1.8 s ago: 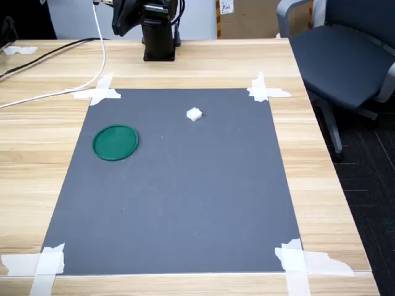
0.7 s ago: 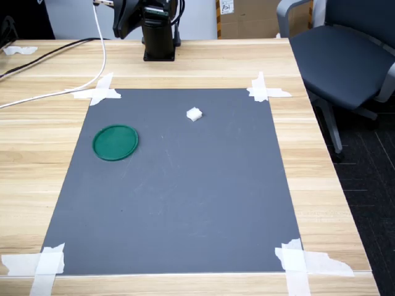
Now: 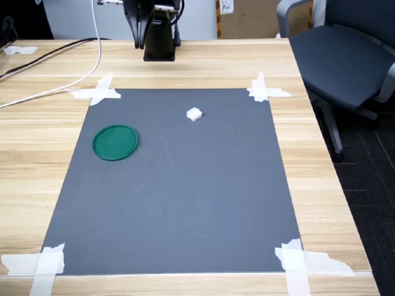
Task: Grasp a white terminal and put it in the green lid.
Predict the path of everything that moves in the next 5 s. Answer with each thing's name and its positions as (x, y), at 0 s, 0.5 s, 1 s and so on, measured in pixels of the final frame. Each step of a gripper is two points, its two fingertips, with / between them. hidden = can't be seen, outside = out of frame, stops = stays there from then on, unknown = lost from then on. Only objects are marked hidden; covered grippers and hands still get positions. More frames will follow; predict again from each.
gripper: (141, 47)/(141, 47) (152, 47)/(152, 47) (158, 39)/(158, 39) (191, 31)/(191, 31) (194, 43)/(191, 45) (203, 42)/(185, 52) (204, 45)/(186, 58) (205, 69)/(189, 82) (203, 78)/(187, 93) (195, 82)/(181, 96) (194, 88)/(182, 101)

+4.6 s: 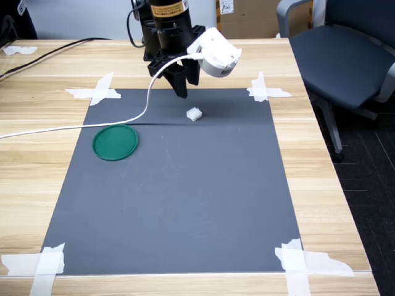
white terminal block: (194, 114) (194, 114) (194, 114) (194, 114) (194, 114) (194, 114) (194, 114) (195, 114) (196, 112) (198, 108) (182, 101)
gripper: (195, 82)/(181, 96) (194, 89)/(182, 102) (201, 93)/(190, 106) (200, 99)/(187, 112) (202, 99)/(188, 111) (204, 103)/(188, 115) (203, 104)/(188, 117) (202, 106)/(187, 119) (200, 107)/(189, 117) (203, 104)/(192, 113) (191, 95)/(178, 103)

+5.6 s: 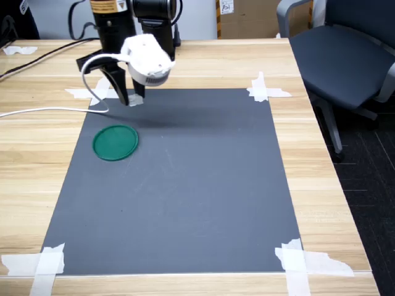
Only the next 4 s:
white terminal block: (135, 100) hidden hidden hidden (110, 137) stops
gripper: (141, 96)/(125, 103) (113, 107)/(95, 112) (115, 123)/(98, 130) (116, 127)/(101, 135) (121, 125)/(99, 138) (92, 121)/(67, 125) (80, 37)/(80, 37) outside (127, 21)/(127, 21)

